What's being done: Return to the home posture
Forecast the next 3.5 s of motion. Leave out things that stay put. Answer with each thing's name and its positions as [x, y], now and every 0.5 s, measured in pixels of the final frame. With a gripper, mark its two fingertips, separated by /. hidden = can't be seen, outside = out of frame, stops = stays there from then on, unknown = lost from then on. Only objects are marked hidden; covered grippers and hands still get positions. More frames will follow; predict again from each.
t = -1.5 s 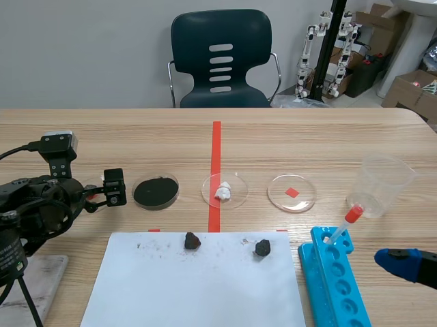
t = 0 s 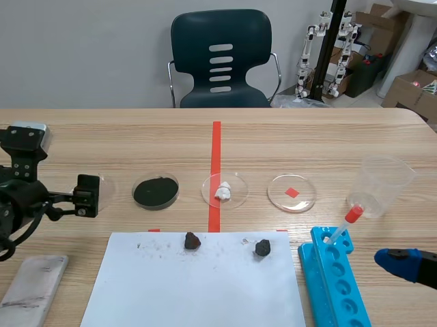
robot's left gripper: [35, 176]/[90, 180] [43, 207]/[110, 231] [32, 242]/[109, 281] stops

